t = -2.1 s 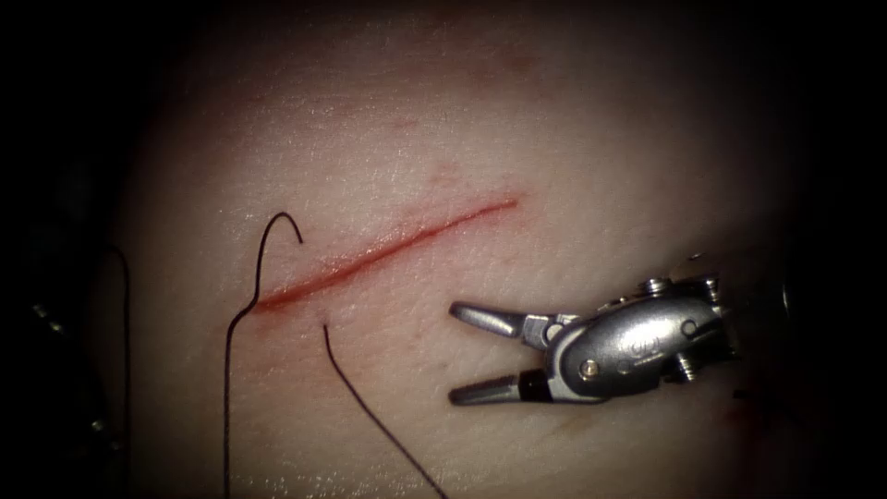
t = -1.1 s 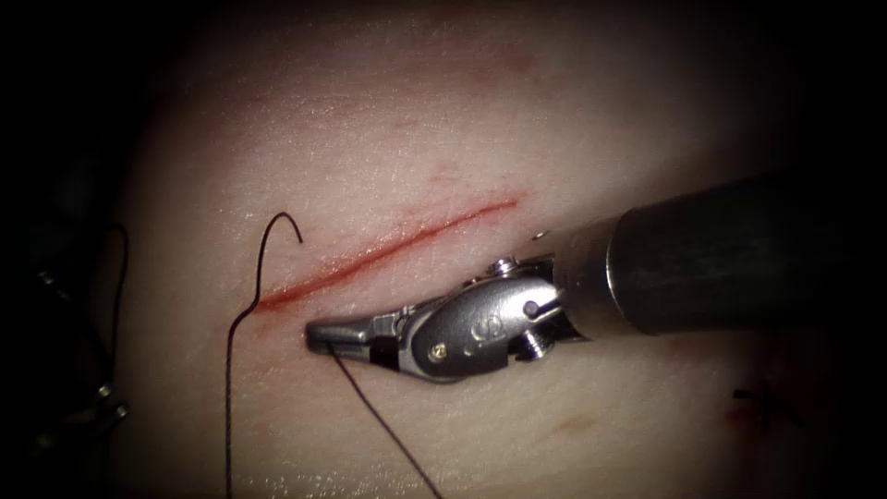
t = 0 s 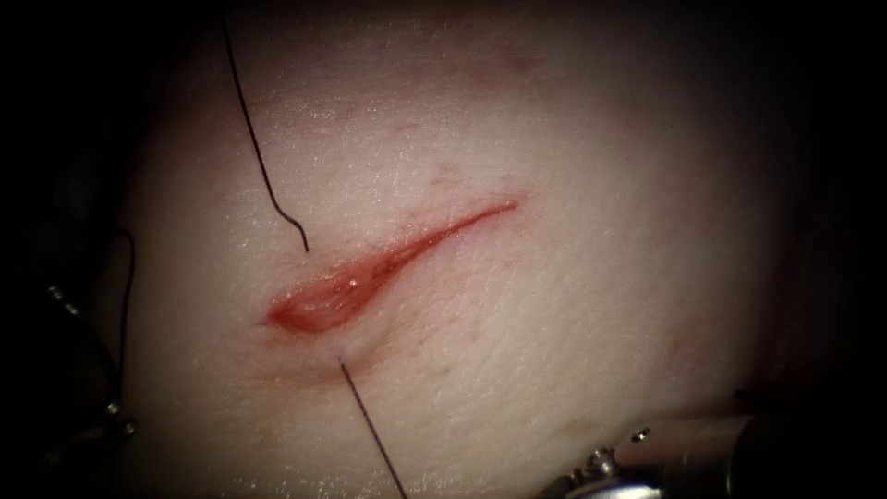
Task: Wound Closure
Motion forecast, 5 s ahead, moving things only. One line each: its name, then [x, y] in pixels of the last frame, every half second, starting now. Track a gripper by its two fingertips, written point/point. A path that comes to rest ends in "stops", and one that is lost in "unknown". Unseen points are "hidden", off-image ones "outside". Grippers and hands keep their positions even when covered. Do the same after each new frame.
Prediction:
black suture thread: [308, 266] [309, 270] [305, 263] [305, 263] [305, 263] [306, 265] [310, 271] [316, 291] [323, 316] [328, 335] [327, 333]
curved suture needle: [89, 333] [89, 333] [88, 333] [85, 336] [86, 337] [88, 339] [91, 339] [95, 335] [99, 329] [104, 325] [108, 327]
left gripper: [116, 405]/[133, 427] [116, 405]/[133, 427] [115, 407]/[132, 429] [111, 409]/[128, 431] [113, 411]/[129, 433] [115, 412]/[131, 435] [117, 413]/[133, 436] [122, 408]/[137, 431] [126, 402]/[143, 423] [131, 396]/[148, 417] [136, 396]/[152, 417]
right gripper: outside outside outside [432, 366]/[445, 454] [347, 325]/[358, 408] [307, 330]/[314, 394] [334, 403]/[336, 426] [379, 414]/[384, 448] [429, 410]/[438, 468] [470, 372]/[477, 451] [478, 202]/[458, 289]

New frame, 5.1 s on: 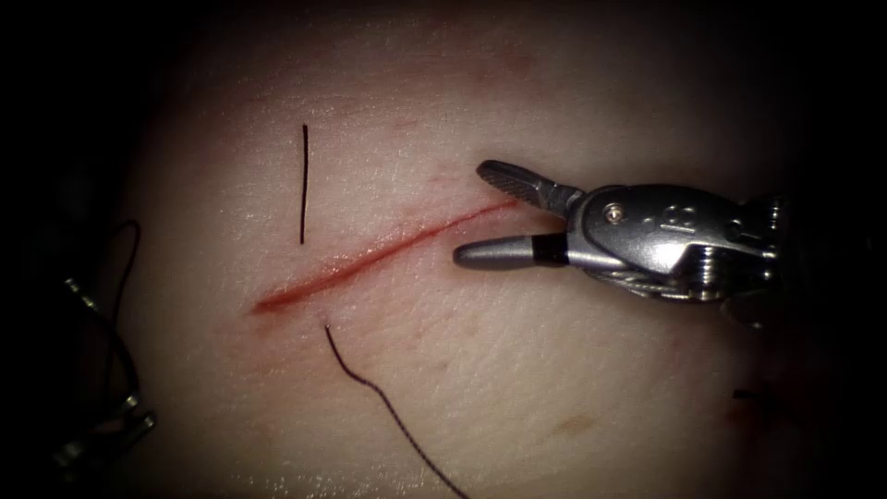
black suture thread: [327, 333] [327, 333] [327, 334] [328, 336] [321, 333] [302, 327] stops
curved suture needle: [109, 327] [106, 329] [102, 333] [107, 314] [129, 240] [151, 130] [160, 118] [166, 129] [170, 141] [169, 150] [169, 150]
left gripper: [137, 396]/[152, 417] [134, 400]/[150, 422] [129, 404]/[145, 427] [134, 384]/[150, 406] [154, 291]/[171, 312] [171, 142]/[189, 161] [165, 112]/[195, 153] [153, 112]/[197, 182] [136, 135]/[195, 230] [202, 261]/[253, 355] [364, 365]/[388, 445]
right gripper: [480, 168]/[455, 256] [359, 158]/[332, 233] [294, 162]/[275, 207] [276, 184]/[273, 194] [306, 173]/[296, 203] [348, 152]/[322, 230] [378, 165]/[351, 252] [405, 186]/[382, 273] [431, 207]/[409, 294] [477, 219]/[456, 292] [531, 214]/[511, 274]

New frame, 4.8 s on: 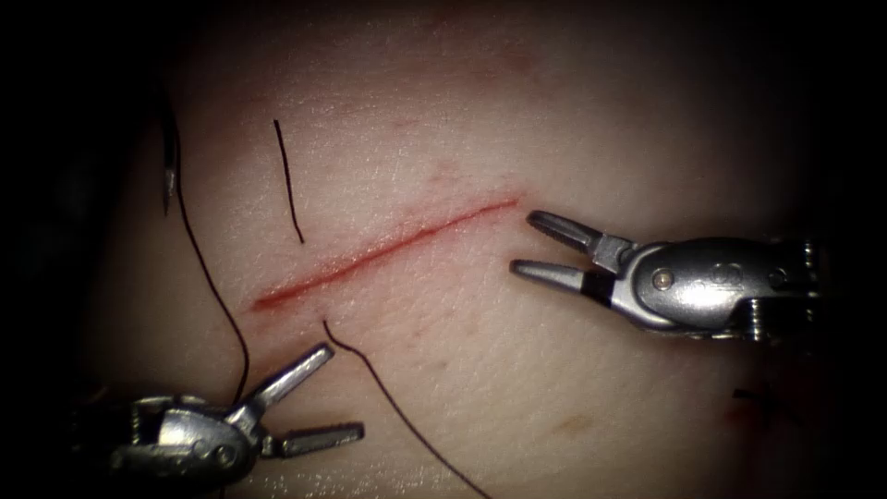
black suture thread: [298, 323] [298, 323] [298, 323] [297, 322] [295, 321] [294, 318] [290, 315] [282, 311] [279, 312] [309, 306] [335, 299]
left gripper: [331, 347]/[363, 431] [413, 393]/[426, 465] [488, 440]/[490, 491] [522, 474]/[524, 497] [496, 463]/[500, 476] [449, 414]/[454, 432] [414, 392]/[417, 412] [384, 378]/[386, 399] [371, 368]/[373, 389] [394, 337]/[412, 412] [464, 312]/[481, 406]
right gripper: [528, 216]/[511, 268] [537, 210]/[510, 284] [540, 210]/[506, 297] [536, 216]/[503, 303] [489, 228]/[468, 317] [371, 255]/[376, 345] [302, 266]/[321, 357] [268, 264]/[287, 358] [253, 294]/[261, 343] [288, 272]/[290, 288] [319, 234]/[320, 249]

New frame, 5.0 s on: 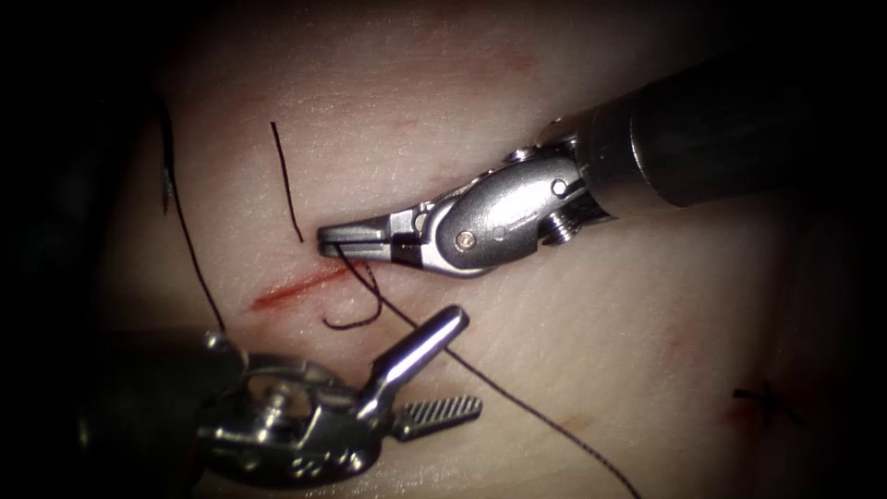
black suture thread: [335, 299] [335, 289] [334, 287] [326, 291] [305, 300] [280, 309] [266, 297] [270, 289] [290, 291] [310, 293] [321, 295]
left gripper: [464, 312]/[481, 406] [521, 359]/[525, 423] [598, 398]/[595, 446] [588, 431]/[591, 452] outside outside [241, 381]/[255, 412] [232, 326]/[244, 357] [227, 254]/[236, 281] [257, 241]/[264, 264] [319, 278]/[325, 301]
right gripper: [319, 234]/[320, 249] [316, 210]/[318, 225] [312, 205]/[313, 220] [315, 211]/[316, 226] [345, 198]/[344, 243] [381, 181]/[376, 264] [375, 172]/[373, 220] [320, 192]/[321, 207] [292, 215]/[293, 229] [285, 219]/[286, 234] [273, 211]/[273, 226]

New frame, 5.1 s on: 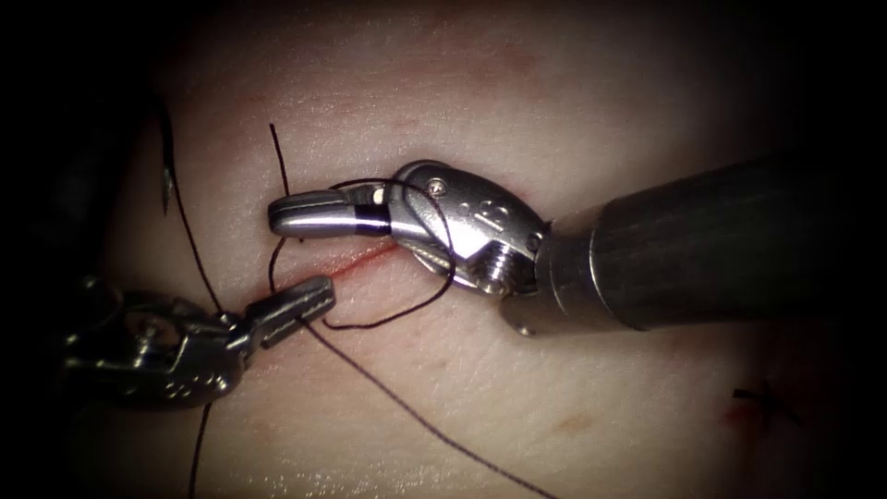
black suture thread: [322, 295] [294, 291] [290, 294] [288, 294] [286, 294] [284, 294] [287, 295] [295, 295] [302, 296] [301, 297] [295, 298]
left gripper: [328, 279]/[334, 302] [346, 315]/[348, 338] [351, 319]/[351, 344] [353, 329]/[353, 355] [356, 340]/[356, 366] [359, 351]/[359, 377] [330, 255]/[329, 283] [310, 178]/[309, 205] [302, 166]/[300, 190] [292, 188]/[291, 210] [279, 214]/[279, 236]
right gripper: [270, 209]/[270, 225] [263, 169]/[268, 258] [266, 180]/[270, 272] [256, 180]/[257, 266] [247, 179]/[243, 261] [237, 179]/[230, 255] [234, 230]/[235, 309] [233, 269]/[244, 352] [233, 273]/[257, 358] [236, 258]/[265, 342] [245, 254]/[272, 334]

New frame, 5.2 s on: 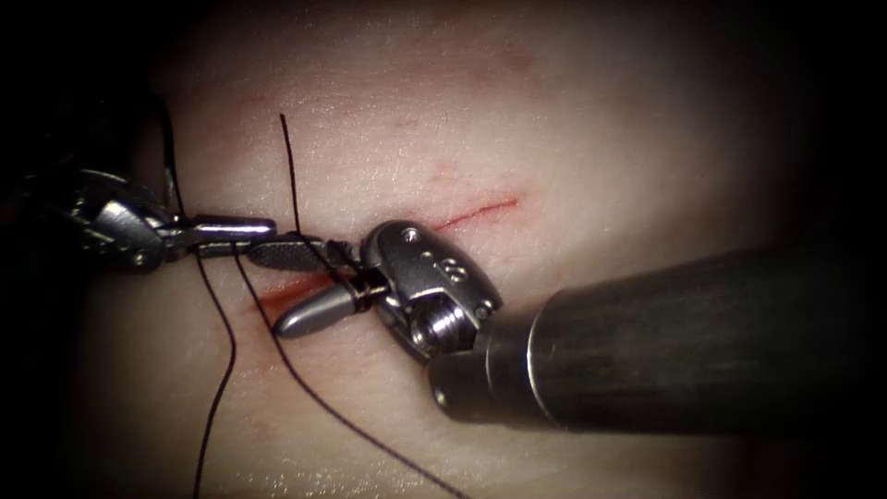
black suture thread: [292, 298] [297, 296] [297, 297] [298, 298] [298, 299] [298, 299] [302, 300] [305, 294] [301, 279] [296, 274] [291, 273]
left gripper: [274, 223]/[274, 244] [289, 238]/[290, 260] [293, 263]/[296, 283] [299, 280]/[304, 301] [307, 316]/[314, 339] [313, 336]/[321, 360] [319, 336]/[328, 361] [315, 324]/[326, 347] [302, 287]/[313, 311] [283, 285]/[292, 308] [261, 288]/[269, 312]
right gripper: [248, 252]/[274, 331] [254, 239]/[279, 313] [255, 235]/[276, 309] [255, 230]/[275, 303] [256, 216]/[273, 287] [256, 212]/[269, 280] [273, 199]/[261, 266] [293, 177]/[256, 244] [295, 148]/[251, 204] [291, 137]/[263, 167] [284, 139]/[276, 148]

